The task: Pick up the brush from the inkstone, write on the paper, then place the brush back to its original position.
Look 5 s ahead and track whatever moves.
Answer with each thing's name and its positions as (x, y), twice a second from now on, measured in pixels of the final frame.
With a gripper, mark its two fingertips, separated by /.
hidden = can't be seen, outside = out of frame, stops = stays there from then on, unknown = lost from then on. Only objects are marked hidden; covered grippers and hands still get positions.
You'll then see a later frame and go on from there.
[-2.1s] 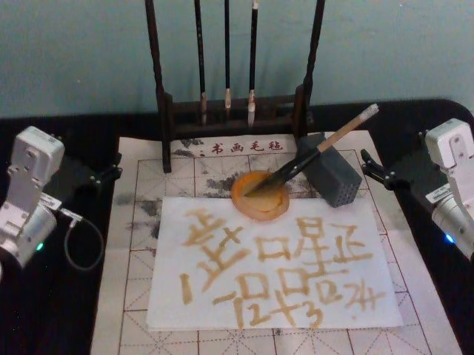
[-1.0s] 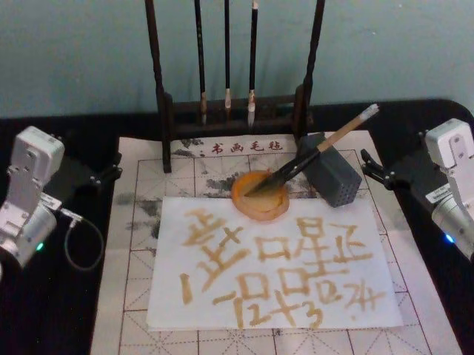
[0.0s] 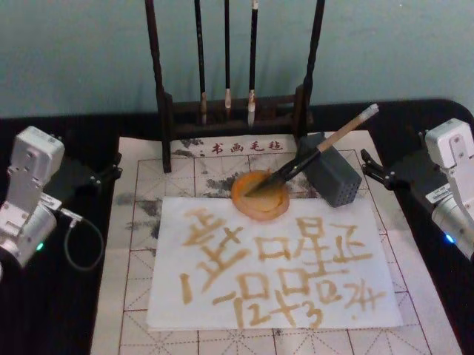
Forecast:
robot's right gripper: (365, 151)/(408, 127) (365, 151)/(408, 127) (363, 147)/(404, 135) (351, 133)/(386, 139) (342, 124)/(369, 144) (333, 119)/(357, 143) (329, 112)/(351, 137) (328, 112)/(350, 139) (329, 112)/(350, 139) (331, 114)/(348, 137) (336, 121)/(344, 130)

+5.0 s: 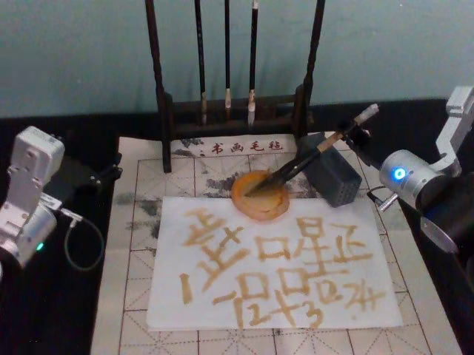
calligraphy brush with wooden handle: (310, 154) (310, 153) (307, 134) (304, 114) (283, 115) (255, 128) (241, 136) (229, 142) (217, 149) (210, 156) (207, 159)
robot's right gripper: (336, 121)/(344, 130) (338, 123)/(343, 129) (339, 112)/(343, 117) (332, 77)/(338, 80) (294, 73)/(300, 73) (265, 94)/(271, 91) (249, 104)/(256, 101) (236, 110)/(243, 107) (222, 118)/(229, 114) (215, 126)/(222, 121) (211, 129)/(218, 124)

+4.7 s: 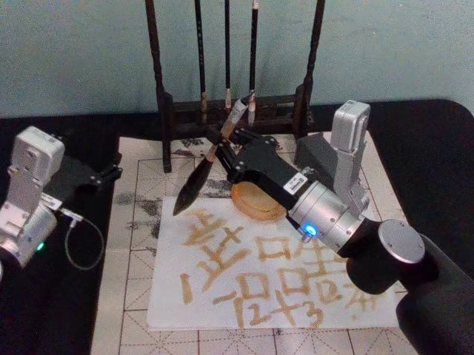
calligraphy brush with wooden handle: (209, 159) (205, 160) (201, 163) (199, 169) (199, 178) (199, 190) (200, 194) (209, 168) (235, 129) (274, 109) (308, 106)
robot's right gripper: (213, 128)/(220, 124) (209, 130)/(216, 125) (205, 134)/(212, 129) (202, 141)/(209, 136) (202, 152)/(209, 146) (201, 165)/(207, 159) (200, 177)/(206, 169) (215, 138)/(221, 132) (245, 94)/(252, 91) (294, 69)/(301, 68) (334, 73)/(340, 74)

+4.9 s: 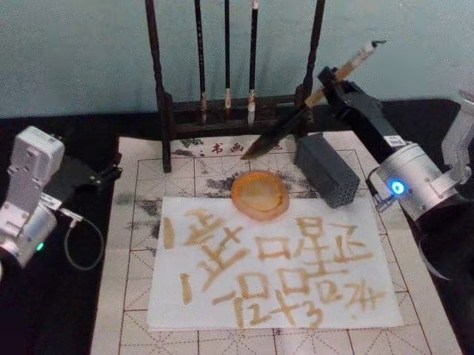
calligraphy brush with wooden handle: (307, 104) (309, 116) (311, 129) (311, 141) (310, 146) (308, 151) (307, 153) stops
robot's right gripper: (329, 70)/(336, 71) (347, 89)/(353, 91) (339, 100)/(345, 103) (334, 107)/(339, 111) (334, 113)/(338, 117) (332, 120)/(337, 125) (332, 122)/(336, 127) (329, 119)/(338, 129) (324, 113)/(343, 134) (323, 111)/(345, 136) (338, 119)/(360, 142)

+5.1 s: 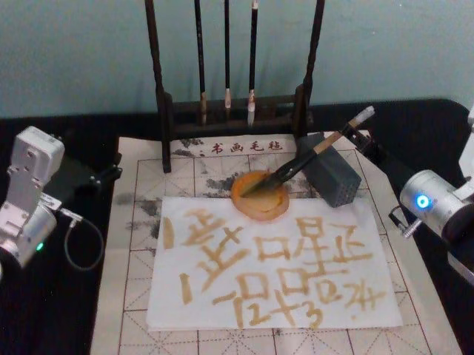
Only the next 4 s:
robot's right gripper: (340, 122)/(364, 143) (331, 144)/(369, 143) (317, 177)/(357, 157) stops

